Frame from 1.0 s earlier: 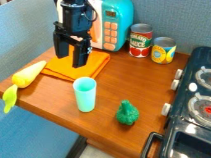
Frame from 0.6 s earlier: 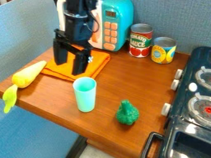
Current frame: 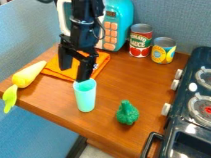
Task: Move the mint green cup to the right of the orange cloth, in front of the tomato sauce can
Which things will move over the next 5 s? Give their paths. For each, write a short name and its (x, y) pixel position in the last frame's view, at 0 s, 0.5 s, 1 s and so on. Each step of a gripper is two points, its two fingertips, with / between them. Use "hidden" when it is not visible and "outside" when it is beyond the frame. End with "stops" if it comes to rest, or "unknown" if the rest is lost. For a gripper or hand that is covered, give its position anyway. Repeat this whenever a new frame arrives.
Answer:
mint green cup: (85, 94) (85, 94) (85, 94) (85, 94) (85, 94) (86, 94) (91, 82) (107, 60) (123, 57) (124, 56) (125, 63)
black robot gripper: (66, 69)/(82, 80) (73, 79)/(89, 91) (80, 83)/(95, 96) (84, 87)/(100, 100) (85, 89)/(101, 103) (91, 94)/(97, 97) (93, 81)/(97, 83) (110, 57)/(113, 59) (126, 54)/(129, 56) (127, 54)/(130, 56) (128, 60)/(131, 61)

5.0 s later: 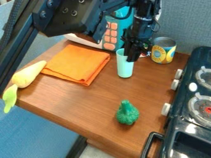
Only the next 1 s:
black robot gripper: (128, 60)/(131, 61) (120, 50)/(128, 55) (112, 41)/(124, 50)

